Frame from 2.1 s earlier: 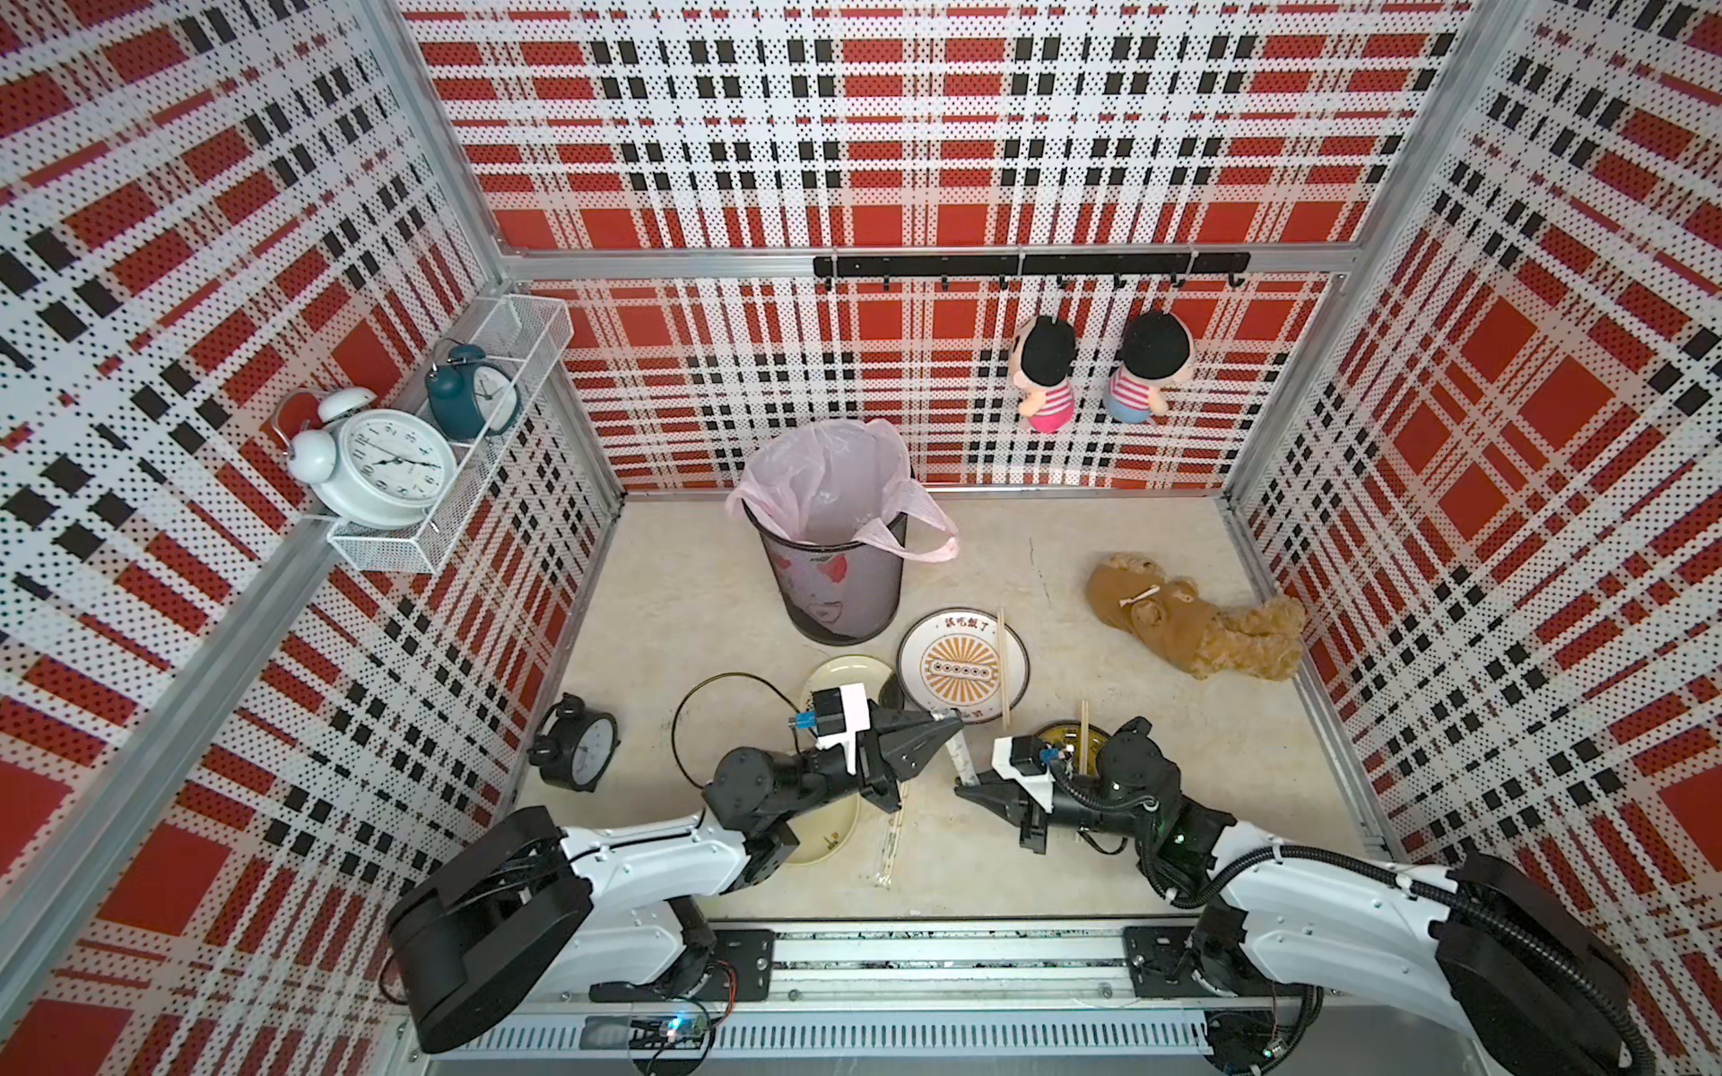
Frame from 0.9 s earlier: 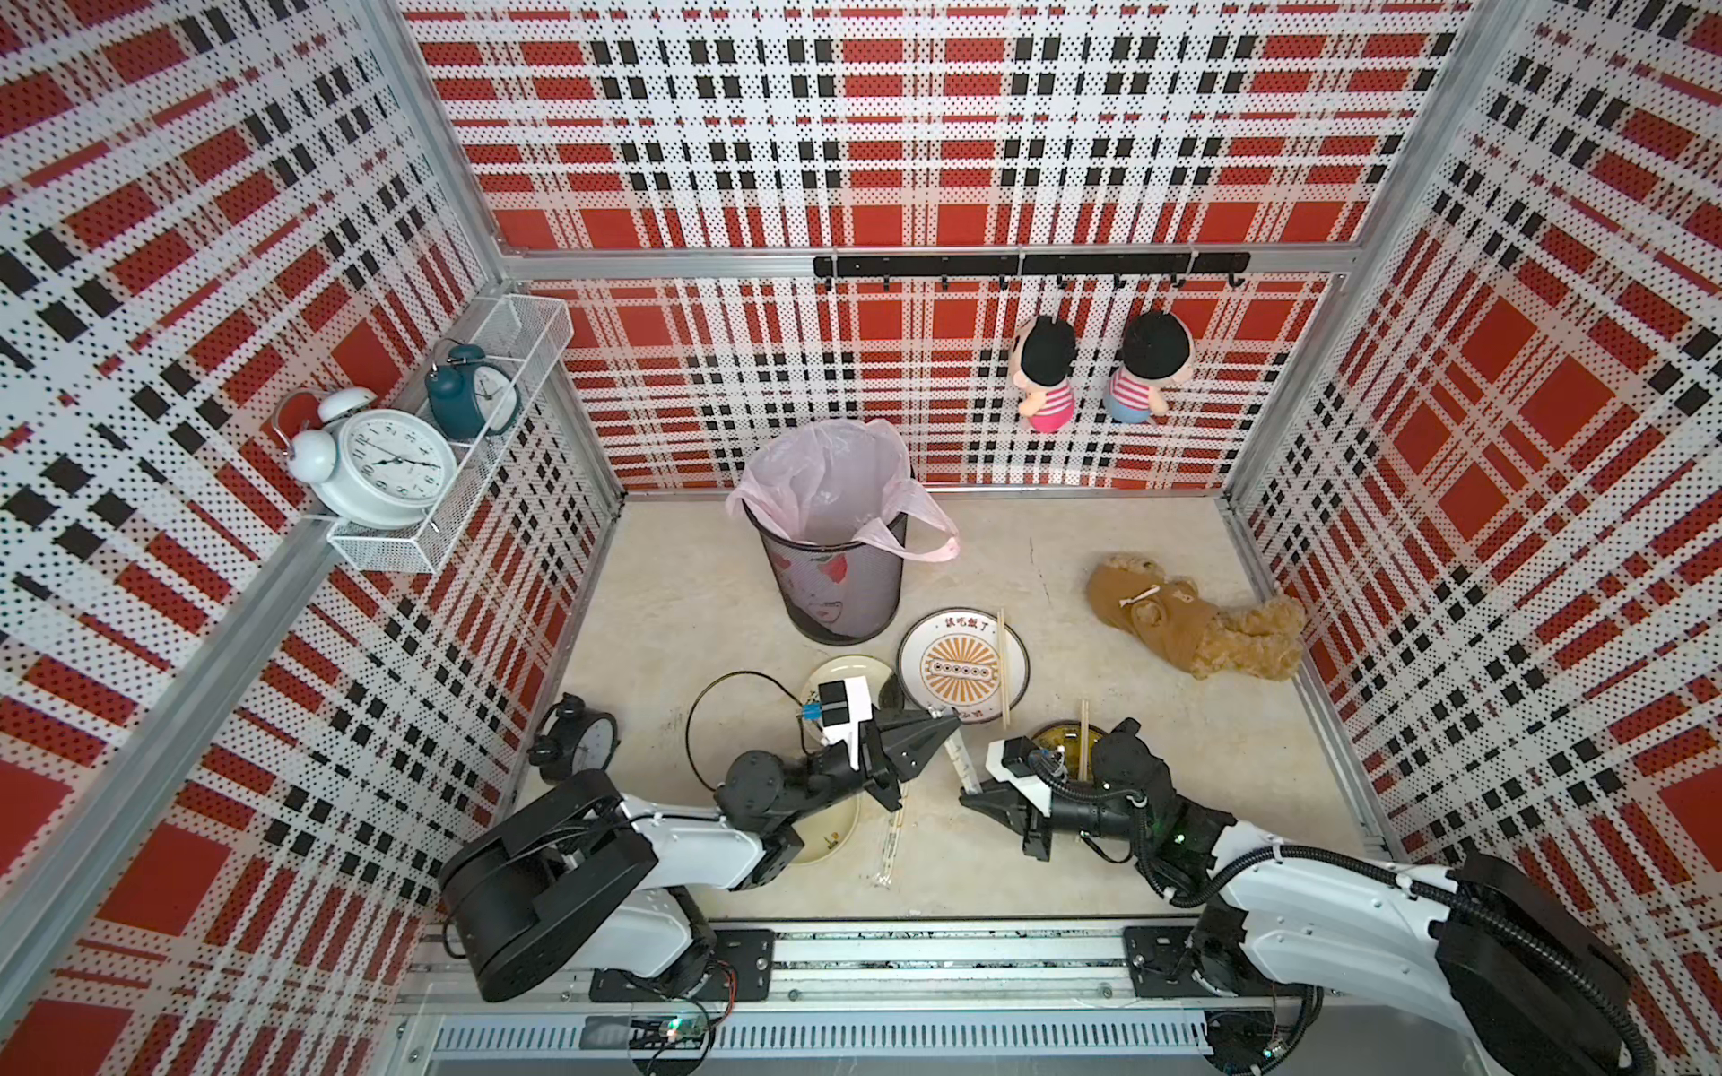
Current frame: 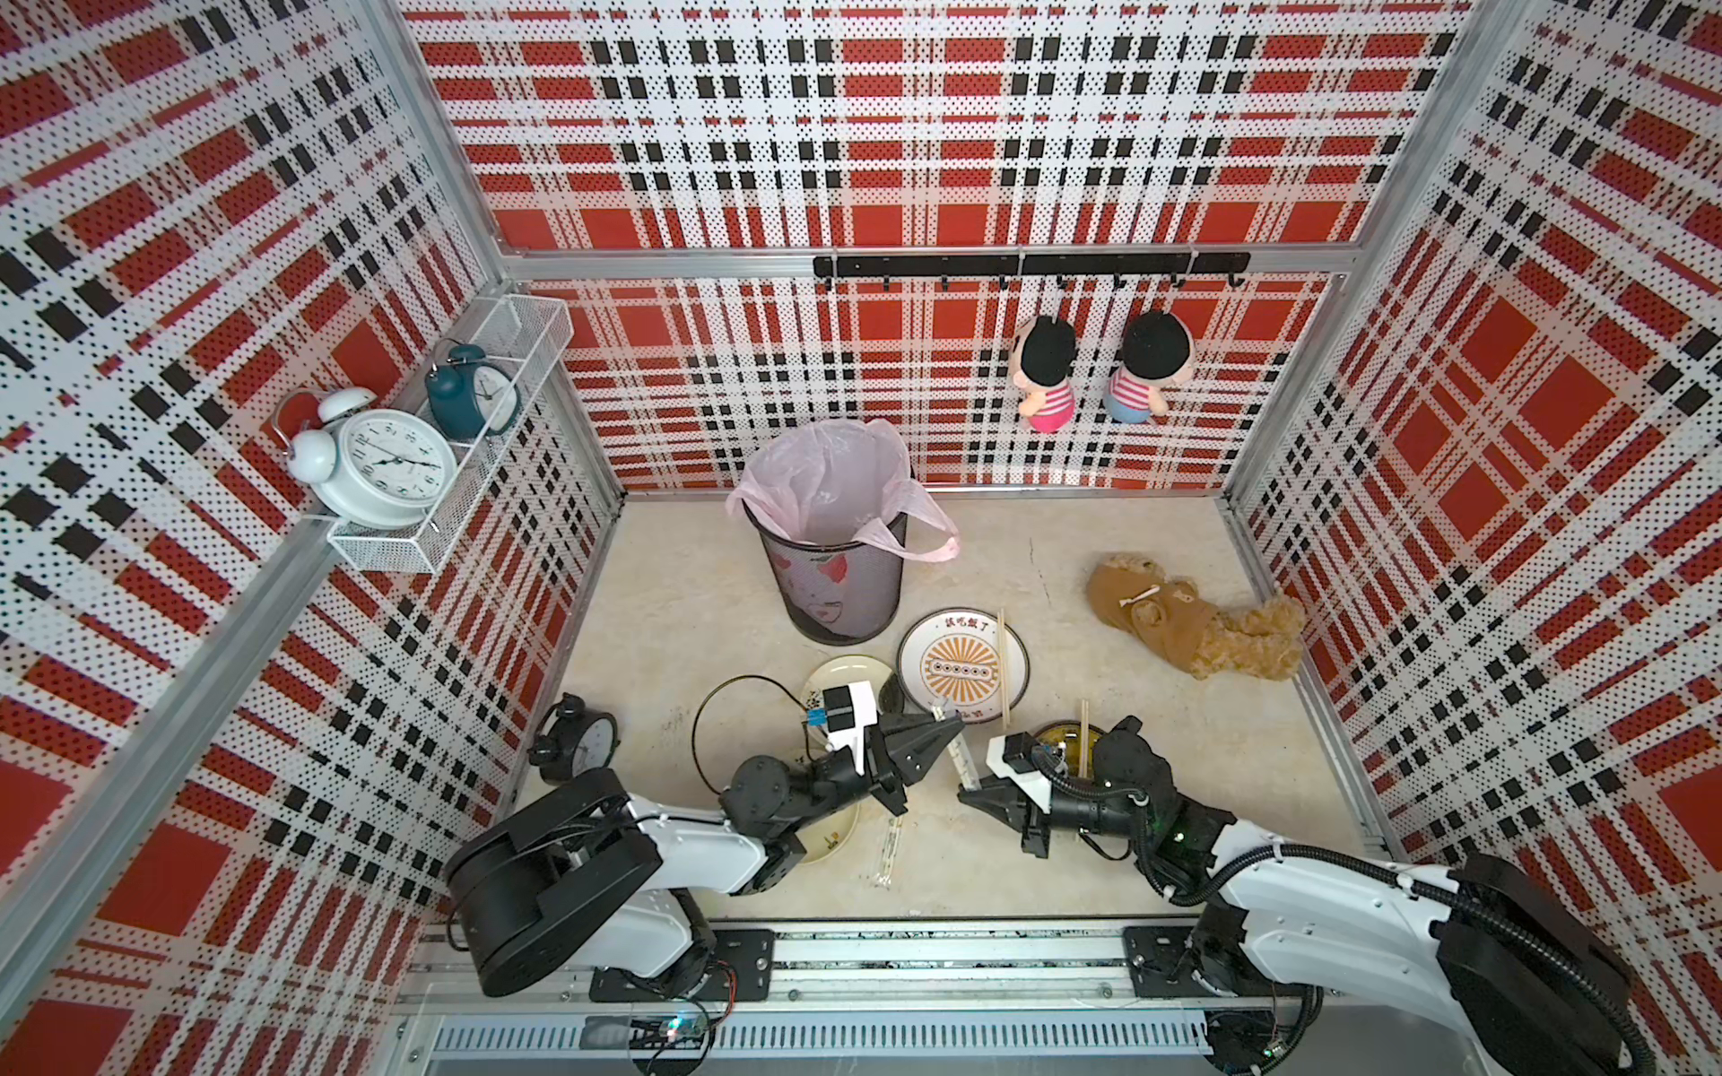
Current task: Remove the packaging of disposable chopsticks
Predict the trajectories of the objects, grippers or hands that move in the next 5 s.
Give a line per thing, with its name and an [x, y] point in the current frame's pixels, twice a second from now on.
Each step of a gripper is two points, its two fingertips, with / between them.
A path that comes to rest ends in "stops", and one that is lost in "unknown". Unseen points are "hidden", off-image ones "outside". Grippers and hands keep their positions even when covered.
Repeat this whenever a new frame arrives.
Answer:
wooden disposable chopsticks: [958, 751] [958, 750] [958, 746] [958, 745] [948, 732] [953, 723] [971, 721] [969, 721] [967, 721] stops
robot's left gripper: [962, 722]/[963, 726] [963, 722]/[966, 728] [963, 726]/[965, 731] [963, 730]/[965, 734] [968, 755]/[970, 759] [961, 748]/[966, 764] [965, 714]/[984, 769] [980, 711]/[983, 721] [980, 723]/[983, 731] [979, 738]/[979, 740] [962, 732]/[963, 736]
robot's right gripper: [958, 795]/[958, 792] [956, 797]/[957, 794] [954, 796]/[955, 793] [956, 800]/[957, 797] [946, 773]/[946, 769] [948, 766]/[949, 763] [953, 755]/[954, 752] [955, 766]/[956, 763] [956, 769]/[957, 766] [953, 767]/[953, 763] [950, 787]/[965, 723]

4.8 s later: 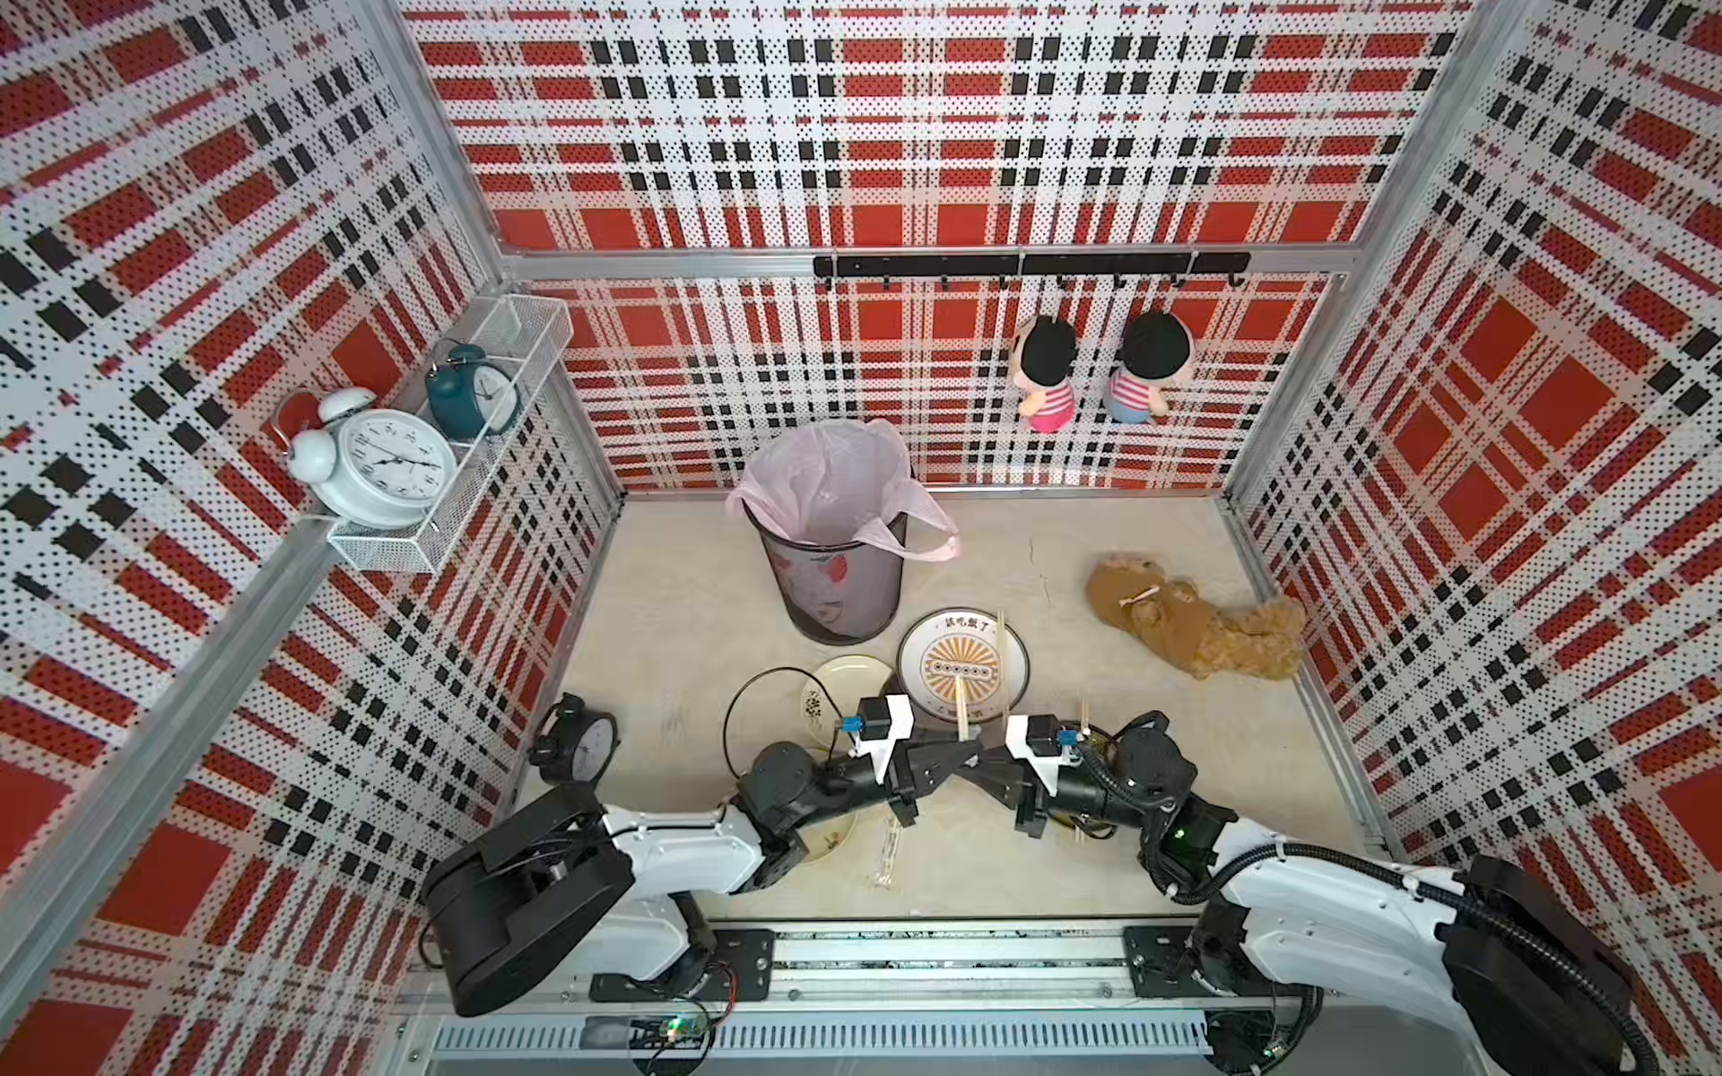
wooden disposable chopsticks: [963, 716] [944, 716] [947, 726] [950, 731] [957, 729] [956, 727] [965, 708] [976, 687] [988, 672] [1004, 683] [1004, 683]
clear chopstick wrapper: [966, 753] [950, 759] [947, 767] [950, 769] [954, 769] [955, 769] [941, 727] [925, 679] [912, 640] hidden hidden
robot's left gripper: [977, 737]/[978, 741] [956, 737]/[957, 740] [958, 748]/[959, 752] [962, 754]/[963, 757] [966, 751]/[967, 754] [967, 753]/[970, 761] [965, 763]/[968, 770] [952, 759]/[953, 761] [915, 598]/[917, 599] [850, 406]/[852, 406] [815, 456]/[841, 452]
robot's right gripper: [952, 768]/[953, 763] [965, 761]/[987, 686] [946, 737]/[948, 707] [943, 734]/[944, 727] [947, 733]/[947, 730] [948, 727]/[948, 725] [945, 708]/[945, 705] [964, 667]/[965, 665] [980, 665]/[981, 663] [998, 675]/[999, 673] [999, 675]/[1000, 673]

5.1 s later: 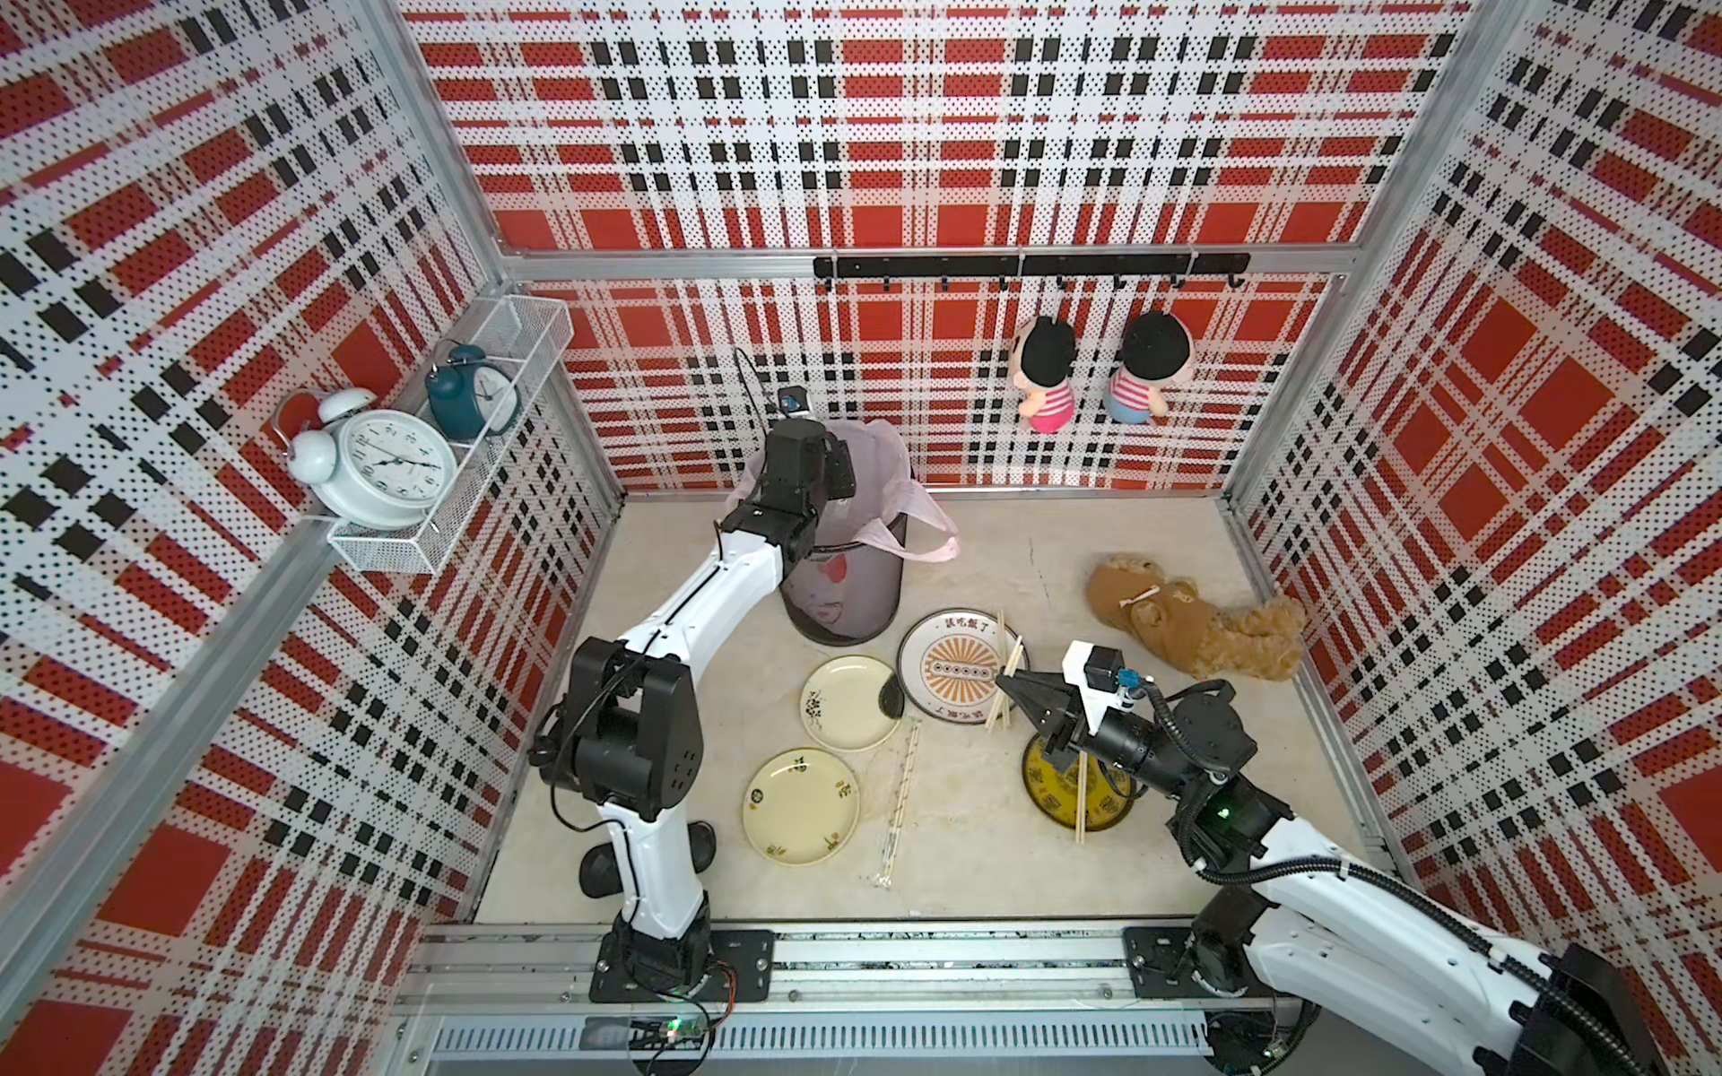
wooden disposable chopsticks: [1004, 683] [995, 681] [993, 681] [990, 681] [990, 681] [990, 681] [990, 681] [990, 681] [970, 684] [945, 689] [920, 697]
robot's left gripper: [808, 451]/[845, 445] [771, 451]/[840, 440] [814, 463]/[849, 459] [760, 461]/[819, 450] [714, 463]/[772, 448] [808, 478]/[869, 476] [857, 485]/[913, 489] [864, 476]/[924, 481] [802, 487]/[871, 487] [788, 571]/[857, 572] [820, 655]/[879, 662]
robot's right gripper: [999, 675]/[1000, 673] [991, 677]/[992, 675] [987, 678]/[988, 676] [985, 679]/[985, 677] [985, 678]/[986, 676] [986, 678]/[987, 676] [986, 677]/[988, 675] [987, 676]/[988, 674] [974, 666]/[975, 664] [936, 672]/[937, 672] [915, 686]/[916, 686]

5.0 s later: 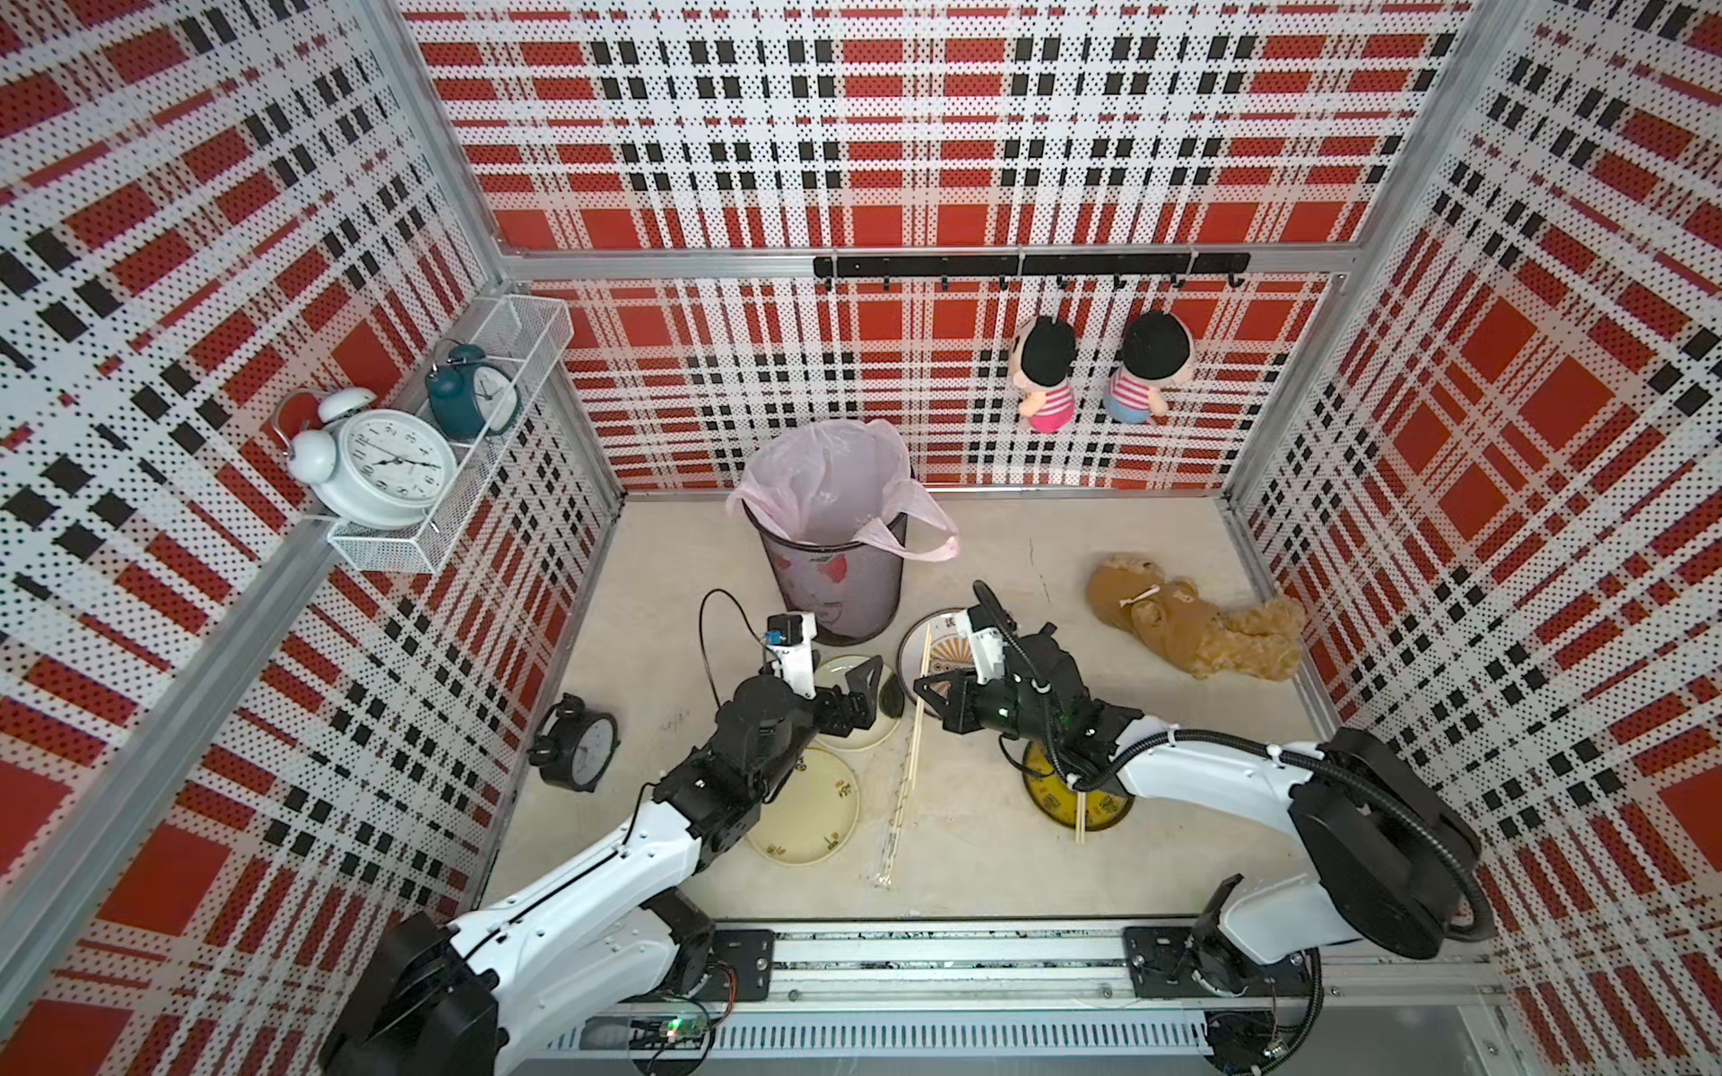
wooden disposable chopsticks: [920, 697] [888, 707] [885, 699] [877, 695] stops
robot's left gripper: [820, 655]/[879, 662] [846, 694]/[889, 704] [850, 697]/[882, 704] [855, 698]/[887, 705] stops
robot's right gripper: [915, 686]/[916, 686] [886, 685]/[887, 685] [882, 671]/[883, 671] [876, 671]/[877, 671] [875, 677]/[876, 677] [875, 680]/[876, 681] [875, 683]/[876, 684] [875, 683]/[877, 684] [873, 682]/[879, 685] [878, 685]/[884, 687] [889, 680]/[895, 683]

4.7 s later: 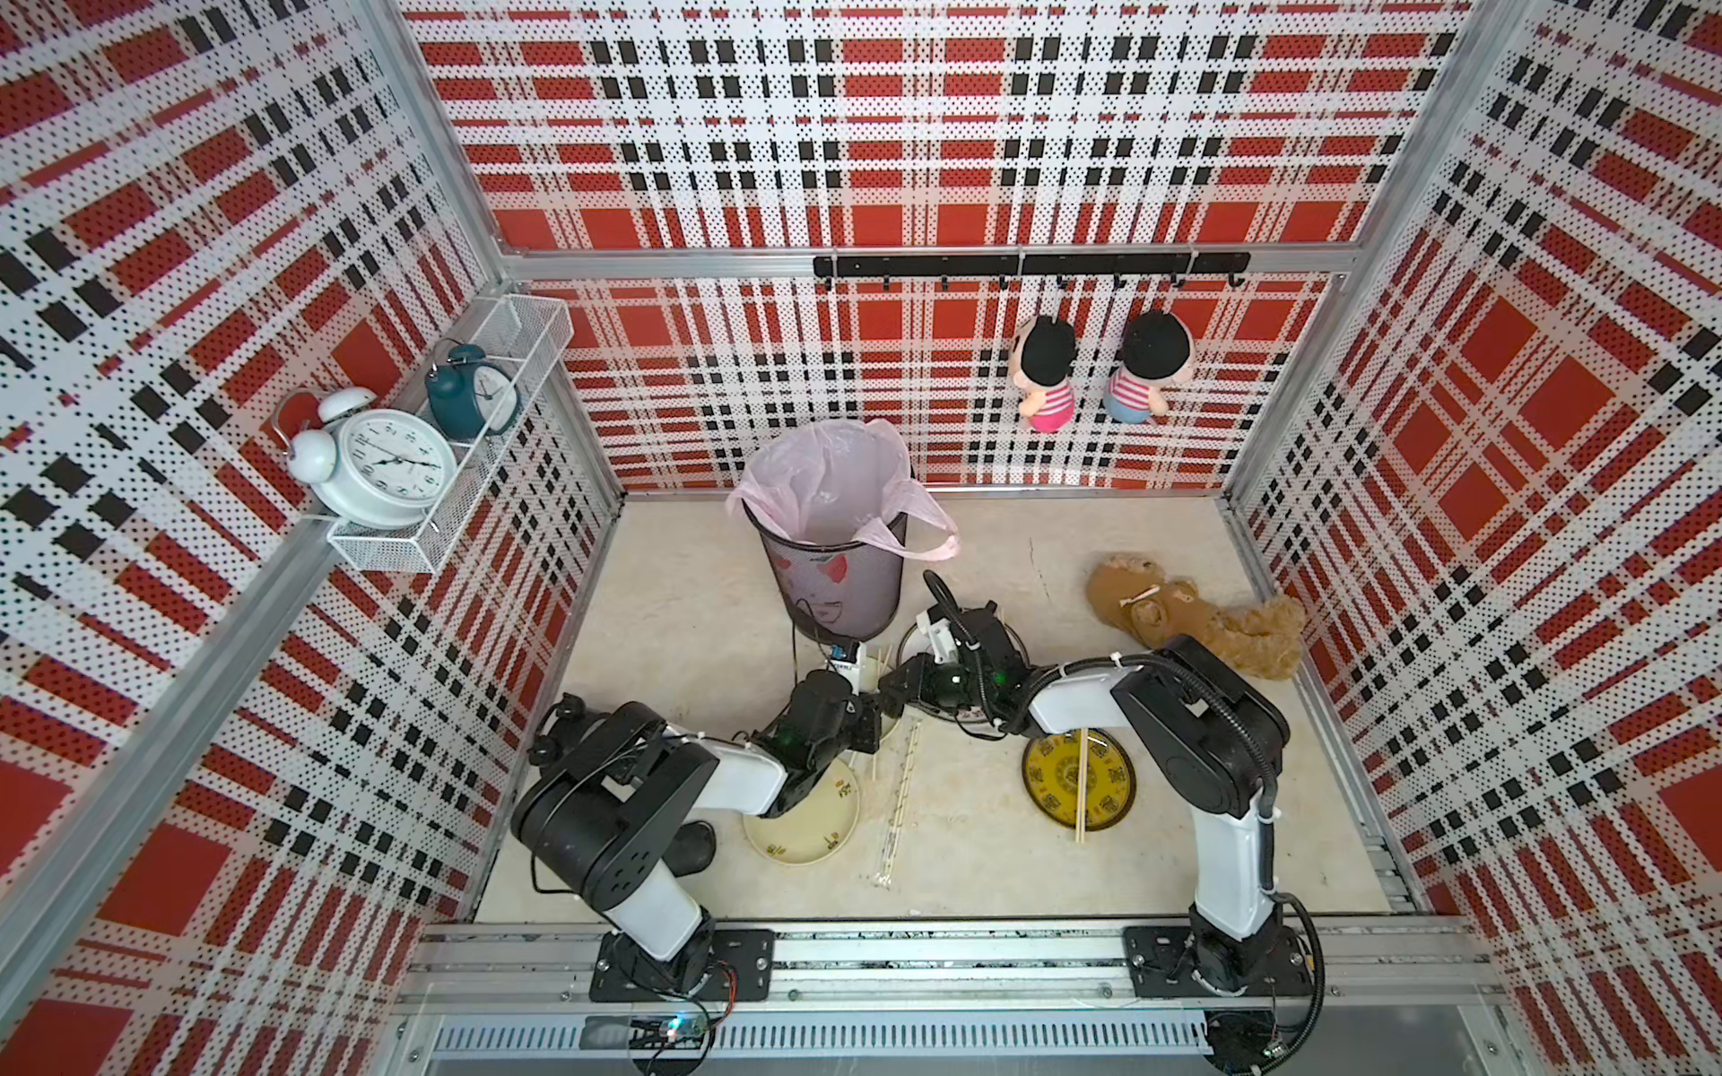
robot's right gripper: [881, 683]/[887, 686] [894, 678]/[901, 681] [903, 683]/[911, 686] [907, 688]/[914, 689] [928, 678]/[936, 679] stops

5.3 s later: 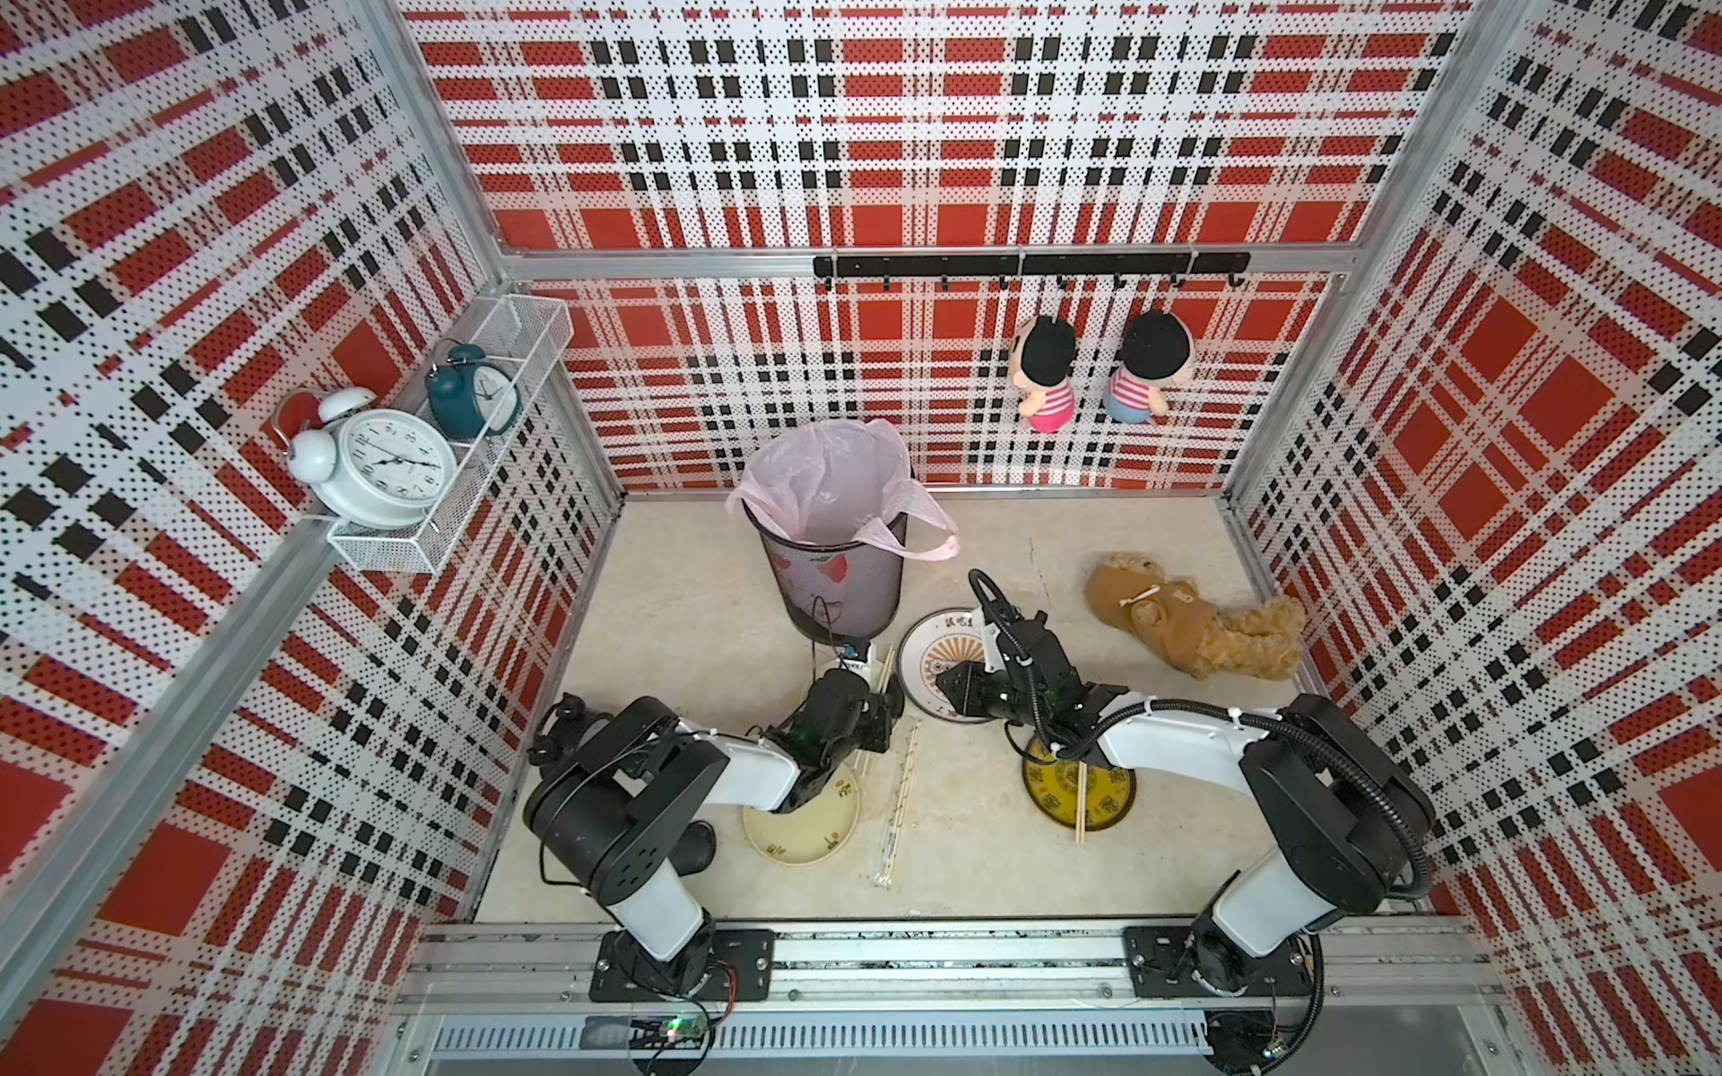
robot's left gripper: [874, 698]/[891, 701] [869, 695]/[885, 697] [865, 693]/[889, 696] [845, 678]/[894, 683] [841, 683]/[895, 697] [857, 716]/[908, 735] [824, 721]/[877, 731] [829, 727]/[883, 739] [826, 729]/[881, 740] [834, 733]/[890, 747] [839, 735]/[894, 749]
robot's right gripper: [937, 680]/[946, 681] [937, 680]/[946, 681] [937, 680]/[946, 681] [943, 676]/[952, 677] [905, 705]/[962, 678] [931, 739]/[989, 713] [890, 799]/[948, 769] [887, 800]/[925, 781] [918, 797]/[945, 785] [924, 801]/[954, 786] [941, 809]/[953, 804]

